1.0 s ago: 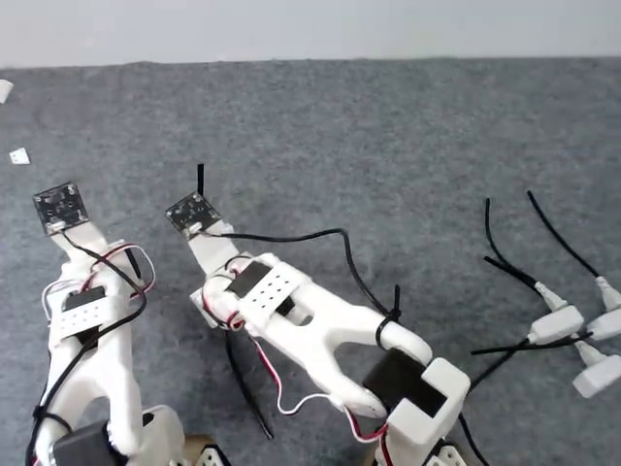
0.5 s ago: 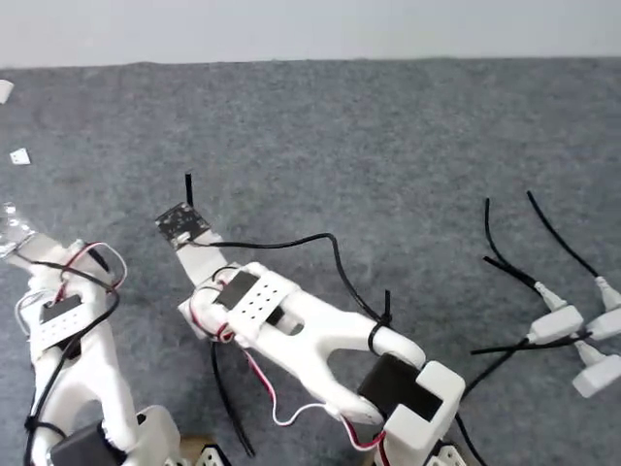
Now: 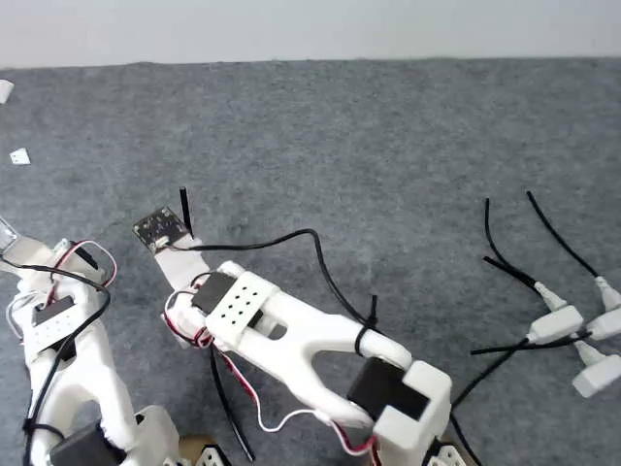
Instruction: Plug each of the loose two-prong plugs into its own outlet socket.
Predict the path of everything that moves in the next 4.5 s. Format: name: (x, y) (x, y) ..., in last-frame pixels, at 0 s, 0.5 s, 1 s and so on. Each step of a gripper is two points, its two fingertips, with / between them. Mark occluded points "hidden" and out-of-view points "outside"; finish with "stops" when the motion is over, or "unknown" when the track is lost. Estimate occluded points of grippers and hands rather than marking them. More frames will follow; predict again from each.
joined white plug and socket with black cords: (203, 309) (200, 289) (253, 255) (442, 231) (570, 312) (605, 333) (607, 337) stops
left gripper: (72, 285)/(99, 270) (72, 285)/(99, 270) (95, 279)/(125, 268) (113, 280)/(144, 272) (129, 296)/(158, 291) (132, 315)/(159, 311) (131, 331)/(158, 327) (134, 342)/(161, 339) (142, 356)/(172, 354) (148, 368)/(180, 367)
right gripper: (192, 317)/(216, 306) (189, 302)/(213, 292) (243, 271)/(268, 261) (425, 244)/(452, 245) (553, 309)/(570, 326) (584, 325)/(600, 346) (571, 327)/(595, 358) (532, 342)/(564, 370) (484, 367)/(521, 386) (473, 375)/(508, 392)

